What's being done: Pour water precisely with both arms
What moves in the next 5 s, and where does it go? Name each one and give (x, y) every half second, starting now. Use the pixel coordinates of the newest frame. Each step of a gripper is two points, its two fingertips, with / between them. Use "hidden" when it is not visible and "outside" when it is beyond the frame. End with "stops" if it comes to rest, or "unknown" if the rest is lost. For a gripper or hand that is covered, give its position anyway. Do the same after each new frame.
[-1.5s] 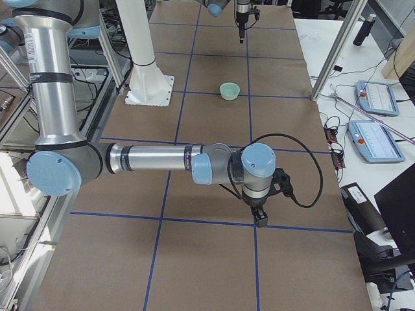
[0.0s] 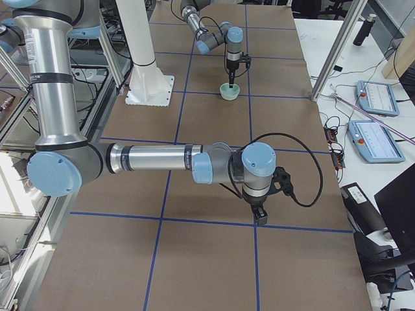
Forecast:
light green bowl: (230, 91) (231, 85) (232, 79) (233, 69) (232, 50) (230, 34) (229, 27) (231, 29) (234, 31) (233, 34) (232, 36)
robot's left gripper: (231, 84)/(231, 89) (231, 87)/(231, 87) (233, 83)/(233, 83) (232, 65)/(232, 65) (232, 44)/(232, 44) (232, 29)/(232, 29) (230, 24)/(230, 24) (231, 26)/(231, 26) (234, 28)/(234, 28) (233, 31)/(233, 31) (232, 34)/(232, 34)

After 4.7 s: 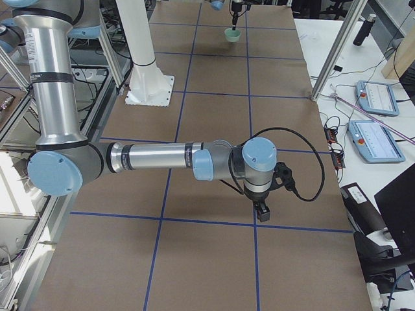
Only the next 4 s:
robot's left gripper: (233, 32)/(233, 33) (232, 33)/(232, 35) (233, 30)/(231, 33) (236, 17)/(234, 20) (235, 2)/(233, 6) outside stops

